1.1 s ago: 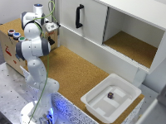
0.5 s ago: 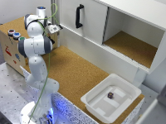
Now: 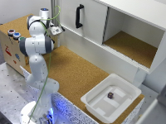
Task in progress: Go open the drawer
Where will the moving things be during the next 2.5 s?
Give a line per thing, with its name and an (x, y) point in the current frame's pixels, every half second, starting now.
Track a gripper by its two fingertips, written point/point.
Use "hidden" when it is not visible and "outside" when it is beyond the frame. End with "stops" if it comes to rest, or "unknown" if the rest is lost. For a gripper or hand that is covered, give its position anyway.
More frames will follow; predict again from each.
wooden drawer with black handle: (38, 47) (39, 48) (40, 48) (43, 50) (46, 52) (49, 53)
gripper: (46, 40)/(44, 40) (46, 41)/(46, 41) (48, 43)/(48, 43) (52, 45)/(52, 45) (56, 48)/(56, 48) (59, 49)/(59, 49)

